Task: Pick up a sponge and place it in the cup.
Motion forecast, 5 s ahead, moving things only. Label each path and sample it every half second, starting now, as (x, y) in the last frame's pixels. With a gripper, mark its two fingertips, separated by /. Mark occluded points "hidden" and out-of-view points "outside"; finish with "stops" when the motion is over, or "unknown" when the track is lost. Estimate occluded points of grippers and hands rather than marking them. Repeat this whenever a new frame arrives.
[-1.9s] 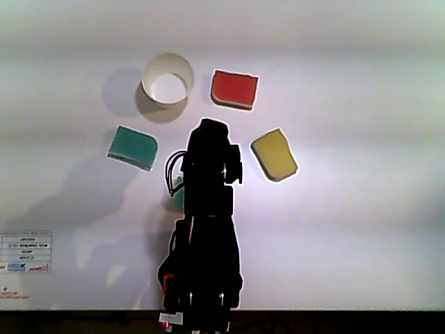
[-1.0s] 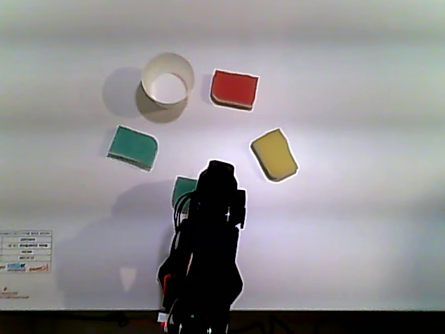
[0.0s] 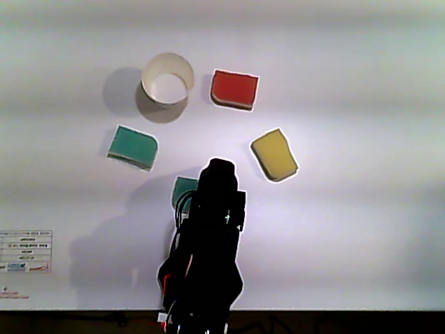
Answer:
green sponge: (133, 148) (133, 148) (133, 148) (133, 148) (132, 148) (131, 147) (129, 135) (130, 126) (136, 115) (144, 88) (167, 66)
black robot gripper: (221, 175)/(220, 183) (209, 146)/(209, 162) (186, 120)/(188, 146) (154, 123)/(158, 157) (150, 132)/(151, 169) (145, 131)/(143, 166) (140, 122)/(135, 151) (139, 116)/(131, 140) (146, 106)/(136, 129) (155, 81)/(145, 102) (177, 60)/(166, 80)

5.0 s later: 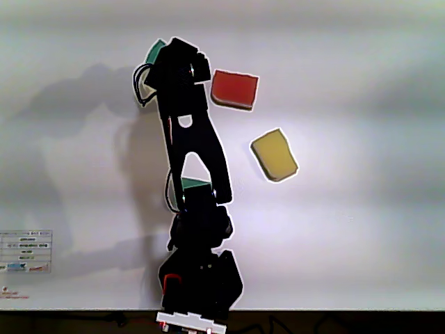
green sponge: (167, 66) (168, 74) (168, 79) hidden hidden (166, 88) stops
black robot gripper: (177, 60)/(166, 80) (179, 67)/(168, 87) (180, 67)/(168, 91) (180, 64)/(168, 89) (178, 68)/(169, 94) (194, 117)/(190, 138) (215, 160)/(212, 173) (218, 175)/(216, 184) stops

